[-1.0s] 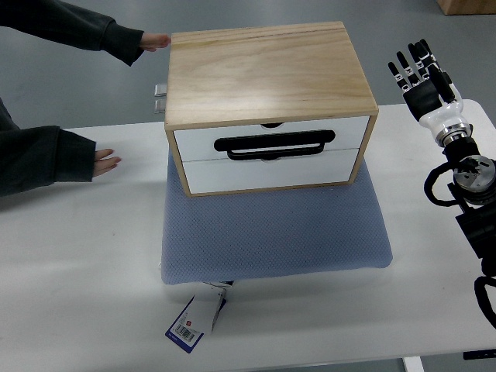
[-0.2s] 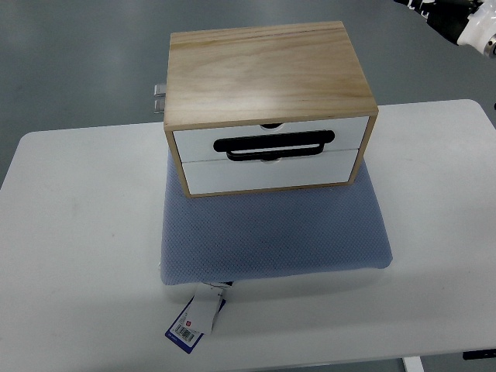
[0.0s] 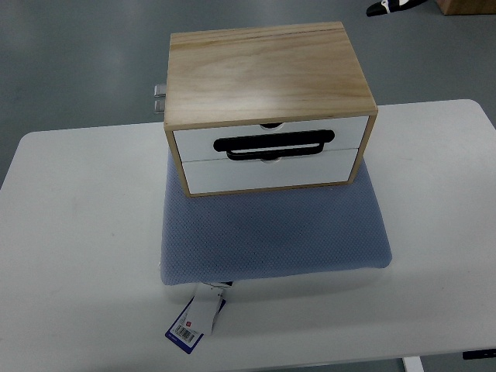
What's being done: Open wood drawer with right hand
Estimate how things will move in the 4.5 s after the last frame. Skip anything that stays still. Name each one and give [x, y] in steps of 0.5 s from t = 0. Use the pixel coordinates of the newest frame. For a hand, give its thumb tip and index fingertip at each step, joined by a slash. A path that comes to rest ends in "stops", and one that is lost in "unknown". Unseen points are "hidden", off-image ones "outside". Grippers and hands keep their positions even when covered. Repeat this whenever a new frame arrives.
white-fronted wooden drawer with black handle: [272, 139] [272, 139] [272, 139] [272, 139] [273, 142] [275, 154] [279, 165] [281, 174] stops
black and white robot hand: [367, 13]/[364, 0] [324, 100]/[272, 42] [222, 165]/[193, 106] [244, 181]/[219, 128] [267, 195]/[240, 150] [295, 218]/[257, 177] [312, 242]/[259, 202] [323, 263]/[258, 222] outside outside

